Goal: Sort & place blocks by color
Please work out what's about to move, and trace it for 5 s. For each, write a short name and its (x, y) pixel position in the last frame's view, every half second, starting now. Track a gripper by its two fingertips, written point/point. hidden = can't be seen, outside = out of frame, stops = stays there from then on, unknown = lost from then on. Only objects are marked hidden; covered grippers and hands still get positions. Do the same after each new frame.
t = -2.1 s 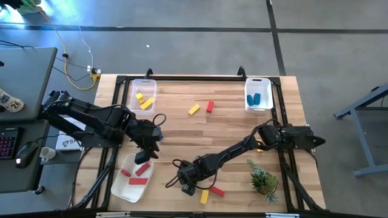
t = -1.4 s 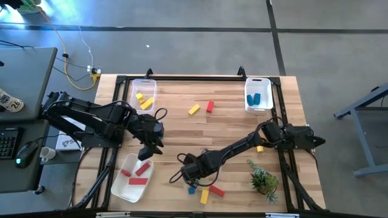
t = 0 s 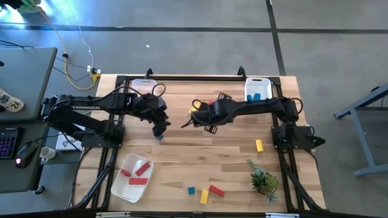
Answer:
robot's left gripper: (168, 118)/(170, 124) (168, 115)/(170, 120) (168, 113)/(170, 118) (168, 111)/(170, 117) (166, 110)/(169, 115) (159, 114)/(163, 118) (155, 120)/(160, 123) (157, 131)/(161, 135) (157, 134)/(161, 138) (158, 135)/(161, 139) (167, 137)/(170, 140)
robot's right gripper: (215, 112)/(217, 108) (224, 100)/(226, 96) (245, 98)/(249, 95) (256, 98)/(259, 96) (256, 97)/(260, 95) (250, 89)/(258, 87) (246, 77)/(255, 75) (246, 77)/(255, 75) (246, 77)/(255, 75) (246, 78)/(255, 76) (239, 82)/(247, 80)

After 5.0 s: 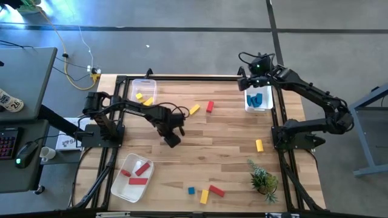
blue cube: hidden hidden (201, 128) (205, 123) (208, 114) (210, 107) (210, 106) (209, 106) (212, 105) (216, 101) hidden
robot's left gripper: (167, 137)/(170, 140) (178, 134)/(180, 136) (195, 134)/(196, 135) (207, 122)/(208, 122) (210, 114)/(210, 113) (212, 107)/(212, 106) (212, 107)/(212, 106) (213, 108)/(212, 107) (212, 105)/(212, 105) (211, 105)/(212, 106) (206, 109)/(208, 112)
robot's right gripper: (239, 82)/(247, 80) (228, 86)/(235, 82) (223, 96)/(228, 91) (217, 109)/(219, 100) (212, 115)/(213, 104) (210, 113)/(211, 102) (206, 110)/(207, 104) (206, 110)/(206, 106) (209, 108)/(210, 104) (213, 104)/(215, 100) (235, 96)/(238, 94)

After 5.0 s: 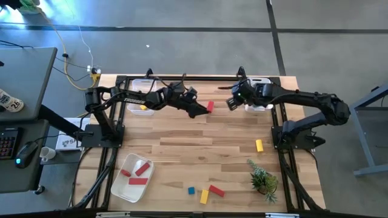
long yellow block: hidden (194, 110) (194, 110) (194, 110) (194, 110) (194, 110) (188, 104) (177, 95) (164, 88) (146, 94) (144, 99)
robot's left gripper: (206, 109)/(208, 112) (196, 105)/(200, 110) (189, 104)/(193, 110) (188, 108)/(193, 113) (188, 107)/(193, 112) (189, 109)/(193, 114) (190, 110)/(191, 112) (187, 104)/(188, 105) (157, 85)/(159, 87) (143, 95)/(145, 96) (142, 97)/(146, 99)
robot's right gripper: (235, 96)/(238, 94) (250, 96)/(254, 94) (255, 95)/(258, 94) (251, 98)/(256, 97) (249, 97)/(255, 95) (248, 96)/(254, 94) (248, 96)/(254, 94) (247, 96)/(254, 94) (247, 96)/(253, 94) (245, 97)/(252, 95) (242, 99)/(248, 96)

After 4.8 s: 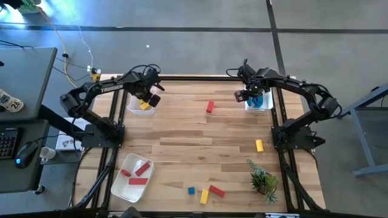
robot's left gripper: (143, 97)/(146, 98) (142, 96)/(147, 99) (144, 90)/(150, 94) (158, 93)/(163, 97) (166, 103)/(171, 107) (167, 104)/(171, 109) stops
robot's right gripper: (244, 99)/(250, 97) (239, 100)/(244, 97) (229, 110)/(234, 107) (224, 118)/(228, 114) (217, 116)/(221, 111) (213, 138)/(215, 133) (213, 162)/(215, 156) (211, 172)/(213, 165) (215, 186)/(217, 178) (214, 196)/(216, 188) (215, 195)/(218, 188)

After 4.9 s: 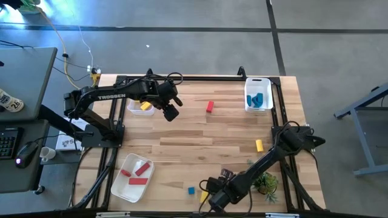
robot's left gripper: (168, 105)/(172, 110) (168, 105)/(172, 110) (168, 105)/(172, 110) (169, 107)/(172, 112) (171, 113)/(175, 118) (173, 125)/(176, 128) (180, 131)/(182, 134) (180, 131)/(183, 134) (183, 130)/(185, 132) (184, 130)/(185, 130) (180, 131)/(180, 132)
robot's right gripper: (215, 195)/(217, 188) (217, 193)/(219, 190) (215, 190)/(216, 187) (210, 179)/(212, 177) (208, 162)/(209, 160) (198, 146)/(199, 143) (194, 140)/(194, 137) (187, 132)/(187, 129) (186, 131)/(186, 128) (187, 130)/(188, 127) (188, 136)/(190, 127)

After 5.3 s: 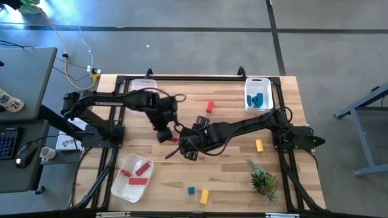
long red block: (172, 139) (147, 159) (139, 170) (141, 174) (141, 173) (142, 171) stops
robot's left gripper: (168, 138)/(168, 139) (140, 154)/(140, 156) (135, 163)/(135, 165) (137, 161)/(136, 166) (142, 153)/(141, 160) (150, 144)/(150, 151) (165, 130)/(166, 136) (166, 121)/(167, 127) (167, 111)/(169, 117) stops
robot's right gripper: (188, 140)/(191, 131) (188, 141)/(192, 132) (191, 148)/(195, 140) (197, 151)/(203, 143) (209, 147)/(214, 139) (207, 140)/(212, 132) (207, 134)/(211, 126) (214, 126)/(218, 118) (243, 130)/(250, 125) (255, 140)/(263, 137) (258, 148)/(266, 146)

